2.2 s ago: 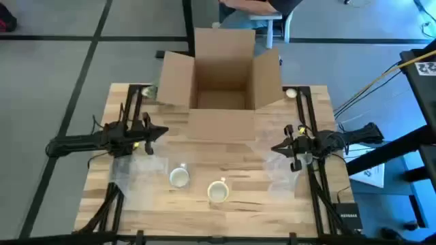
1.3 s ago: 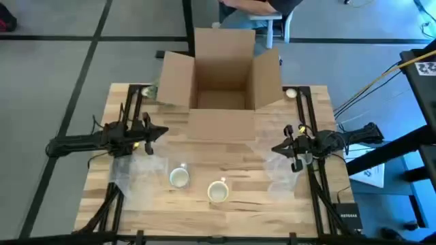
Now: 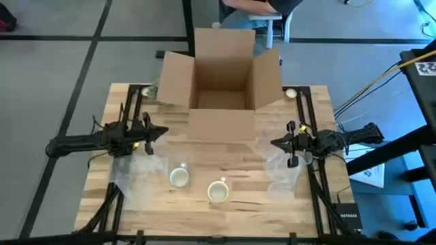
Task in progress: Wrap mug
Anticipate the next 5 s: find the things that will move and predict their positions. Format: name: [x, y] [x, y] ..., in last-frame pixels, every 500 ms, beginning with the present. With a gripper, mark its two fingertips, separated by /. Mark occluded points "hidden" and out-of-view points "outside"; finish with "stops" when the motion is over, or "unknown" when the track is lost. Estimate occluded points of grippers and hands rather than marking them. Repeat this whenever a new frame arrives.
clear bubble wrap sheet: [144, 174] [144, 174] [144, 174] [144, 174] [144, 174] [144, 174] [146, 173] [148, 171] [150, 169] [156, 163] [161, 159]
left gripper: [168, 129]/[168, 128] [168, 129]/[168, 128] [161, 120]/[160, 118] [155, 134]/[154, 126] [151, 148]/[150, 134] [150, 158]/[152, 145] [152, 159]/[154, 148] [156, 154]/[158, 147] [160, 149]/[161, 146] [169, 146]/[170, 143] [179, 146]/[180, 143]
right gripper: [270, 143]/[270, 142] [270, 143]/[270, 142] [270, 142]/[270, 141] [270, 141]/[270, 139] [270, 140]/[270, 138] [270, 141]/[270, 139] [271, 141]/[271, 139] [271, 140]/[271, 138] [272, 140]/[272, 137] [254, 145]/[254, 143] [240, 153]/[240, 149]

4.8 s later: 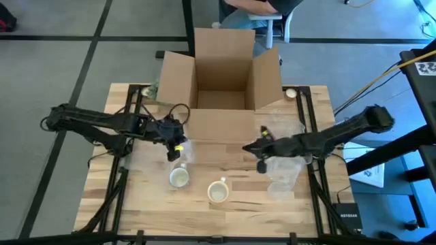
clear bubble wrap sheet: [159, 159] [163, 159] [169, 161] [174, 160] [176, 157] [183, 155] [194, 154] [209, 154] stops
left gripper: [175, 144]/[176, 142] [185, 148]/[186, 145] [198, 154]/[198, 152] [197, 154]/[198, 151] [187, 151]/[187, 149] [179, 150]/[179, 147] [177, 148]/[177, 146] [170, 148]/[170, 145] [168, 150]/[168, 147] stops
right gripper: [243, 149]/[243, 147] [235, 160]/[236, 151] [228, 163]/[229, 152] [216, 164]/[216, 154] [225, 159]/[225, 156] [237, 161]/[237, 158] [246, 162]/[246, 159] [263, 164]/[264, 161] [262, 162]/[262, 159] [253, 153]/[255, 147] [249, 146]/[251, 137]

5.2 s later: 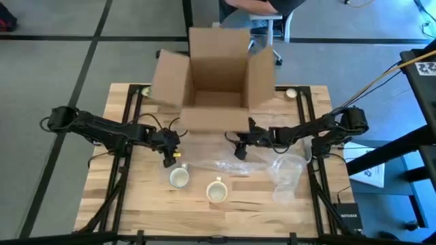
purple patterned mug: [179, 177] [179, 177] [179, 177] [179, 177] [178, 178] [175, 182] [170, 187] [165, 190] [155, 199] [157, 194] [164, 196]
clear bubble wrap sheet: [211, 154] [211, 155] [212, 157] [213, 158] [213, 159] [213, 160] [212, 161] [211, 162] [207, 164] stops
left gripper: [167, 150]/[168, 148] [166, 151]/[167, 149] [161, 157]/[164, 149] [160, 165]/[166, 153] [166, 173]/[172, 160] [168, 180]/[174, 170] [165, 182]/[168, 177] [160, 184]/[164, 180] [152, 193]/[156, 189] [151, 187]/[155, 183] [160, 192]/[164, 188]
right gripper: [249, 146]/[251, 135] [253, 160]/[254, 148] [256, 172]/[256, 159] [259, 174]/[257, 166] [259, 174]/[258, 170] [258, 174]/[258, 171] [257, 174]/[256, 171] [255, 174]/[255, 170] [248, 174]/[248, 170] stops

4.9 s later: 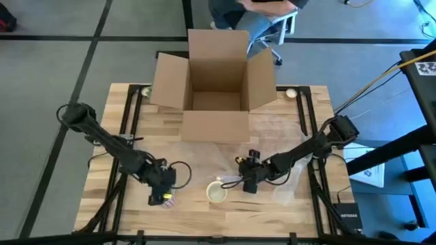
purple patterned mug: [164, 197] [166, 193] [166, 194] [163, 195] [161, 195] [159, 196] [158, 195] [173, 179] [187, 170] [192, 171] [196, 171]
left gripper: [160, 192]/[163, 188] [161, 190]/[165, 186] [161, 191]/[165, 187] [159, 193]/[163, 189] [158, 193]/[161, 189] [156, 193]/[159, 189] [153, 191]/[156, 187] [167, 177]/[170, 172] [180, 169]/[183, 164] [185, 169]/[188, 164] [190, 170]/[192, 165]
right gripper: [251, 172]/[250, 169] [251, 172]/[250, 169] [251, 172]/[250, 169] [250, 173]/[249, 169] [247, 173]/[246, 170] [239, 171]/[239, 167] [238, 170]/[238, 166] [238, 170]/[237, 167] [237, 172]/[237, 168] [238, 174]/[237, 171] [239, 176]/[238, 173]

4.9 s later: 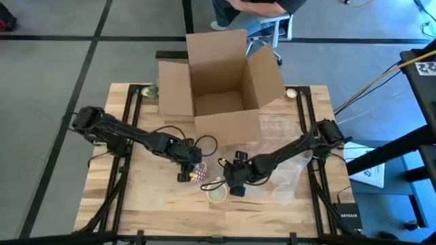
left gripper: [189, 169]/[191, 165] [193, 170]/[195, 165] [189, 172]/[194, 162] [170, 173]/[176, 159] [168, 171]/[173, 157] stops
right gripper: [238, 176]/[238, 173] [240, 175]/[239, 171] [246, 173]/[245, 169] [253, 173]/[253, 162] [250, 168]/[253, 155] [239, 155]/[245, 144] [239, 153]/[245, 142] [249, 160]/[255, 148] [260, 167]/[265, 154] [274, 159]/[280, 148] [269, 162]/[274, 150]

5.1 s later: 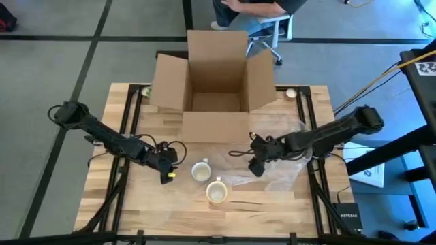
left gripper: [166, 171]/[172, 159] [164, 172]/[167, 165] [161, 171]/[164, 166] [164, 169]/[166, 163] [172, 168]/[172, 161] [179, 167]/[178, 159] [178, 172]/[177, 165] stops
right gripper: [266, 163]/[271, 151] [260, 168]/[264, 159] [258, 169]/[260, 165] [252, 175]/[254, 169] [243, 183]/[244, 172] [233, 191]/[234, 176] [221, 189]/[225, 178] [221, 190]/[225, 183] [221, 192]/[224, 186] [221, 194]/[223, 189] [220, 195]/[222, 189]

